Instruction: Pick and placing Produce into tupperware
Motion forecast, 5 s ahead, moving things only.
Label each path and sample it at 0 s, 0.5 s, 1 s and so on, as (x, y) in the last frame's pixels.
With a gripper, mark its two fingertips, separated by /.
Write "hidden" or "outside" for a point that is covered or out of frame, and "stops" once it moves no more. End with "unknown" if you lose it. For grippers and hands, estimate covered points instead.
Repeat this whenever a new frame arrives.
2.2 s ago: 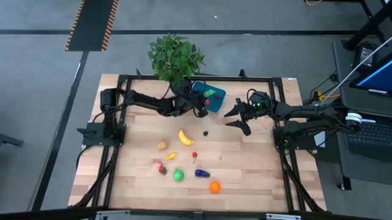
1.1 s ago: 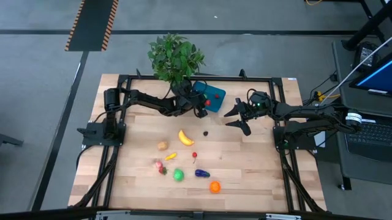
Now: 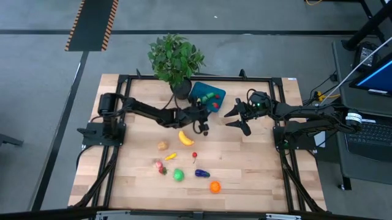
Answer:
robot's left gripper: (209, 105)/(212, 111) (210, 123)/(211, 129) (195, 134)/(195, 141) (179, 145)/(176, 152) (173, 145)/(170, 152) (173, 143)/(171, 150) (172, 142)/(170, 148) stops
robot's right gripper: (226, 125)/(224, 117) (226, 125)/(224, 117) (226, 125)/(224, 118) (226, 125)/(224, 118) (226, 125)/(224, 117) (223, 132)/(221, 124) (220, 139)/(218, 131) (212, 141)/(210, 132) (207, 140)/(205, 132) stops

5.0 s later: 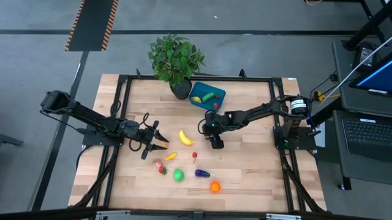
dark blackberry: hidden hidden hidden (216, 117) (222, 116) (229, 115) (230, 115) (231, 116) (232, 116) (231, 107) (232, 97)
robot's right gripper: (206, 139)/(205, 131) (205, 138)/(204, 132) (205, 136)/(205, 133) (213, 123)/(212, 119) (226, 116)/(226, 112) (226, 118)/(225, 114) (229, 118)/(229, 114) (230, 118)/(229, 114) (230, 118)/(229, 114) (229, 110)/(229, 106) (231, 97)/(232, 94)

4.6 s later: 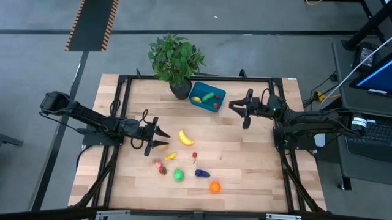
dark blackberry: (231, 105) (233, 95) (224, 92) (222, 93) (221, 94) (220, 94) hidden hidden hidden hidden hidden
robot's right gripper: (229, 106)/(230, 103) (230, 96)/(231, 93) (220, 92)/(222, 89) (213, 85)/(215, 82) (216, 93)/(217, 90) (221, 97)/(221, 94) (213, 100)/(214, 97) (209, 102)/(209, 99) (209, 104)/(209, 100) (208, 105)/(208, 100) (208, 102)/(209, 96)

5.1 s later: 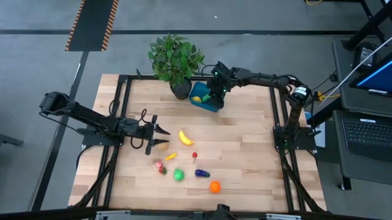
robot's left gripper: (171, 135)/(170, 141) (162, 133)/(161, 139) (158, 131)/(158, 137) (157, 135)/(158, 141) (158, 140)/(158, 146) (157, 139)/(159, 148) (158, 139)/(160, 148) (160, 139)/(162, 148) (163, 141)/(165, 150) (165, 142)/(166, 151) (165, 144)/(165, 151)
robot's right gripper: (208, 102)/(209, 96) (213, 106)/(214, 99) (223, 115)/(223, 107) stops

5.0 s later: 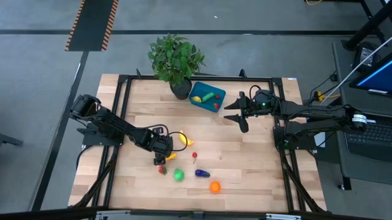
tan potato: hidden hidden hidden hidden (166, 137) (165, 139) (165, 141) (179, 151) (186, 144) (191, 132) (195, 123)
robot's left gripper: (165, 144)/(165, 151) (166, 144)/(166, 150) (173, 139)/(173, 146) (170, 129)/(171, 136) (171, 133)/(172, 140) (170, 136)/(170, 143) (169, 138)/(169, 146) (184, 147)/(184, 155) (195, 145)/(197, 153) (196, 125)/(201, 131) (194, 118)/(200, 123)
robot's right gripper: (224, 117)/(224, 109) (225, 118)/(225, 110) (224, 118)/(225, 110) (224, 119)/(224, 112) (220, 121)/(220, 113) (220, 120)/(219, 113) (222, 116)/(222, 108) (232, 111)/(233, 103) (234, 116)/(235, 108) (237, 114)/(238, 105) (237, 114)/(238, 105)

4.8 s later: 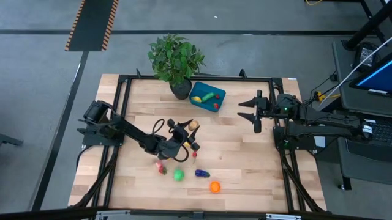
tan potato: (194, 125) (198, 120) (202, 115) (206, 109) hidden hidden hidden hidden hidden hidden hidden
robot's left gripper: (194, 120)/(199, 125) (200, 113)/(205, 119) (204, 107)/(209, 112) (206, 106)/(209, 112) (211, 102)/(214, 108) (211, 95)/(214, 101) (210, 95)/(213, 100) (209, 96)/(212, 101) (209, 95)/(212, 102) (212, 99)/(215, 105) (217, 107)/(219, 114)

